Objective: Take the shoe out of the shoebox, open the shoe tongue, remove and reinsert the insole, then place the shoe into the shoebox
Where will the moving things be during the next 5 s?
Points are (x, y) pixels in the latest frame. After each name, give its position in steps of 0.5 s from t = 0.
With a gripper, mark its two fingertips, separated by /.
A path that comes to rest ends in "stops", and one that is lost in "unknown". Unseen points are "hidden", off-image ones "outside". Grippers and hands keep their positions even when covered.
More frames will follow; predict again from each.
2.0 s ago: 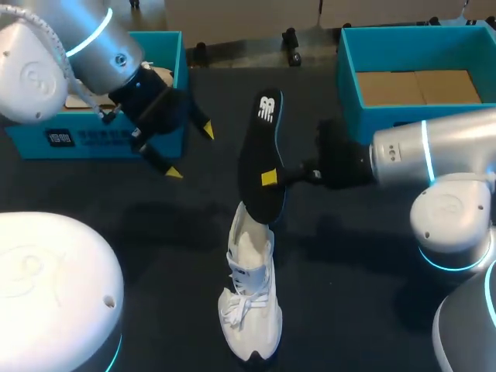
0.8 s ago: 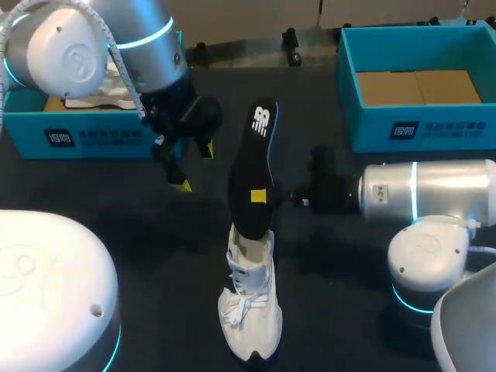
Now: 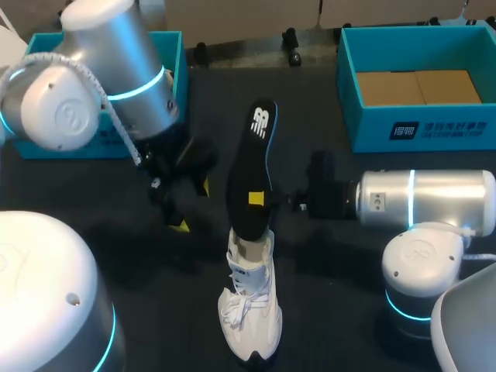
black insole: (251, 174) (249, 174) (248, 175) (248, 177) (246, 185) (245, 194) (245, 201) (248, 194) (250, 187) (252, 179) (252, 171)
robot's left gripper: (202, 197)/(186, 228) (204, 207)/(187, 239) (205, 215)/(188, 246) (208, 226)/(193, 259) (210, 232)/(197, 266) stops
robot's right gripper: (250, 199)/(251, 199) (248, 200)/(248, 200) (248, 201)/(248, 201) (246, 201)/(247, 201) (240, 209)/(241, 209) (239, 217)/(239, 217) (237, 223)/(238, 223) (240, 219)/(241, 219) (244, 214)/(245, 214) (250, 203)/(251, 203) (251, 201)/(252, 201)

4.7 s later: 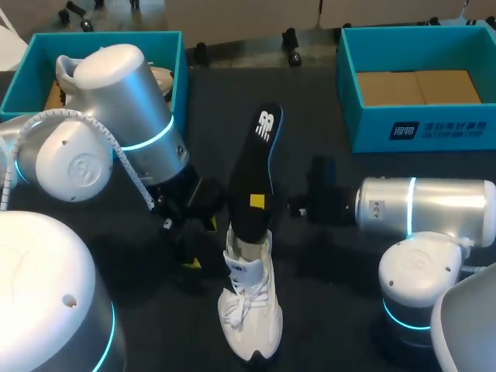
black insole: (253, 175) (252, 169) (251, 164) (252, 162) (251, 162) (250, 165) (246, 168) (243, 171) (243, 176) (243, 183) (241, 191)
robot's right gripper: (251, 201)/(252, 201) (251, 198)/(252, 198) (252, 191)/(253, 191) (253, 192)/(254, 191) (251, 193)/(252, 193) (253, 197)/(253, 196) (248, 199)/(248, 198) (243, 201)/(243, 200) (244, 207)/(244, 206) (244, 212)/(244, 212) (242, 222)/(242, 222)

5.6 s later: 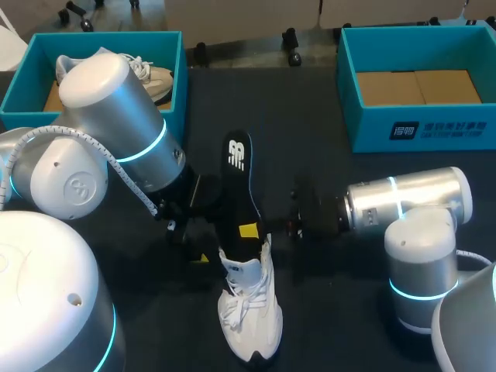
black insole: (238, 200) (235, 208) (232, 212) (234, 207) (238, 204) (239, 204) (240, 202) (236, 205) (237, 211) (239, 215) (240, 219)
robot's right gripper: (241, 233)/(241, 232) (239, 242)/(240, 241) (237, 245)/(237, 244) (236, 242)/(238, 238) (236, 232)/(238, 227) (238, 217)/(239, 213) (240, 215)/(240, 214) (237, 218)/(238, 218) (238, 226)/(238, 225) (239, 231)/(240, 230) (241, 236)/(242, 235)

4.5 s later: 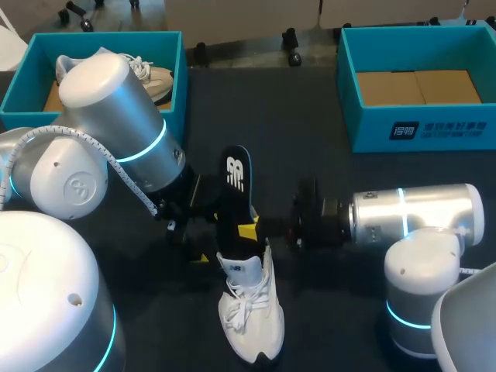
black insole: (239, 215) (240, 219) (240, 220) (239, 220) (239, 221) (239, 220) (238, 221) (238, 225) (240, 231) (242, 235) (244, 234)
robot's right gripper: (239, 231)/(240, 230) (241, 236)/(242, 235) (244, 239)/(244, 238) (243, 239)/(243, 238) (241, 238)/(242, 235) (237, 232)/(238, 228) (232, 232)/(233, 230) (231, 235)/(232, 234) (234, 244)/(235, 243) (237, 245)/(238, 244) (239, 246)/(239, 245)

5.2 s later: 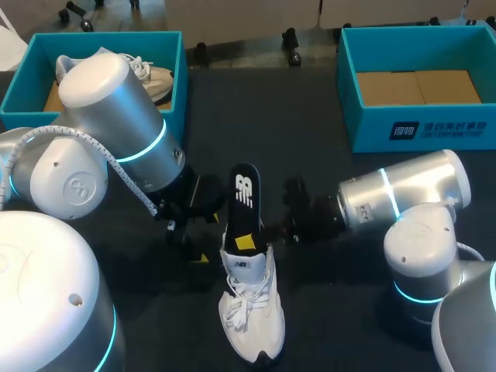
black insole: (244, 232) (244, 232) (244, 233) (243, 237) (243, 243) (243, 249) (244, 251) (246, 250) (247, 252) (247, 259) (246, 265)
robot's right gripper: (238, 245)/(239, 243) (236, 238)/(238, 233) (234, 226)/(236, 223) (234, 228)/(234, 228) (234, 236)/(235, 235) (235, 242)/(235, 242) (234, 244)/(235, 243) (234, 233)/(236, 230) (236, 224)/(237, 223) (237, 233)/(237, 233) (235, 241)/(235, 241)

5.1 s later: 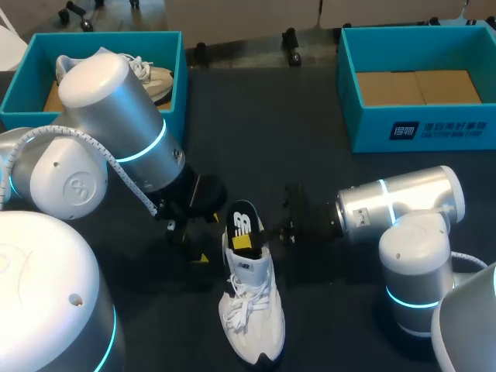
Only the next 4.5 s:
black insole: (246, 267) (247, 264) (248, 263) (249, 266) (248, 272) (247, 274) (247, 270) (248, 271) (247, 277) (246, 280)
robot's right gripper: (234, 244)/(234, 244) (233, 237)/(237, 234) (237, 231)/(240, 228) (243, 231)/(244, 231) (237, 243)/(238, 243) (236, 239)/(240, 237) (239, 232)/(243, 229) (245, 228)/(245, 228) (242, 243)/(243, 243) (239, 237)/(248, 232)

